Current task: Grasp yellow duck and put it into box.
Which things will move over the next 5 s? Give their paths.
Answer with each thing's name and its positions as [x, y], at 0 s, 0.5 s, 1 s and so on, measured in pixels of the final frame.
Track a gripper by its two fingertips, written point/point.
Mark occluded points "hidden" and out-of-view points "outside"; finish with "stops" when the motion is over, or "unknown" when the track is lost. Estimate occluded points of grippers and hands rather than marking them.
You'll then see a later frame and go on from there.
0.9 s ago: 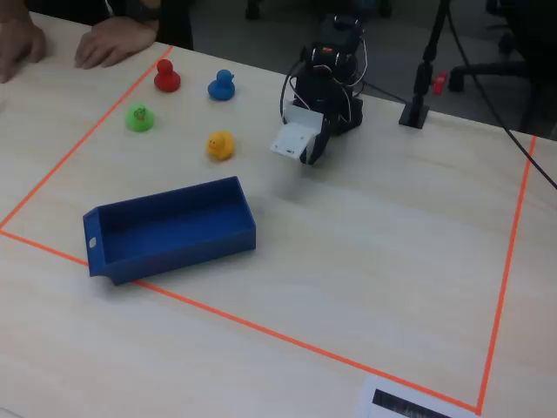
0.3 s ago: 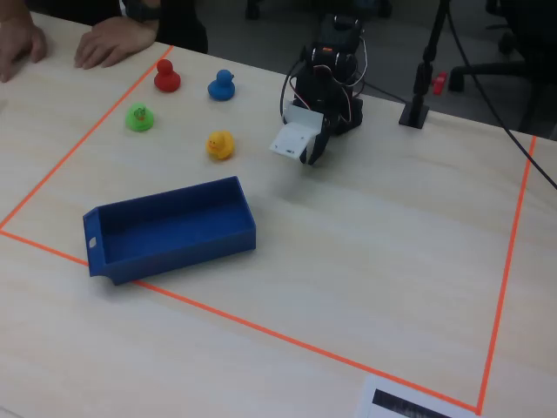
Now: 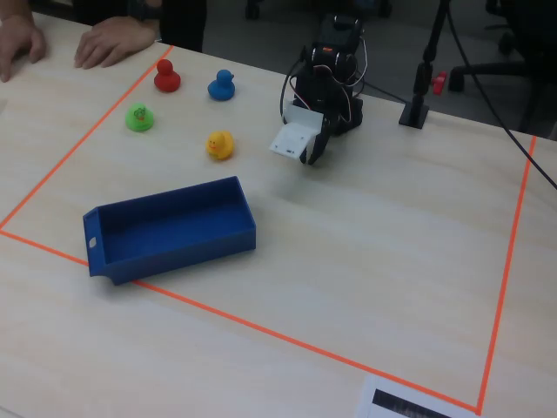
yellow rubber duck: [220, 145] [220, 145] [220, 145] [220, 145] [220, 145] [220, 145] [220, 145] [218, 144] [215, 153] [212, 178] [209, 203]
black robot gripper: [303, 163]/[311, 165] [303, 163]/[311, 165] [303, 163]/[311, 165] [294, 165]/[301, 166] [256, 139]/[263, 141] [225, 127]/[230, 134] [209, 136]/[213, 151] [208, 137]/[211, 152] [208, 146]/[210, 160] [204, 171]/[208, 185] [201, 196]/[205, 211]

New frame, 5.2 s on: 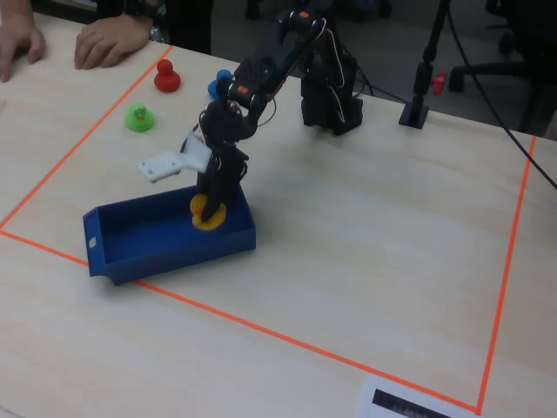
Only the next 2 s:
yellow rubber duck: [208, 213] [201, 225] [195, 236] stops
black robot gripper: [199, 206]/[204, 221] [185, 185]/[189, 195] [171, 163]/[175, 168] [277, 141]/[283, 142] [295, 160]/[302, 162]

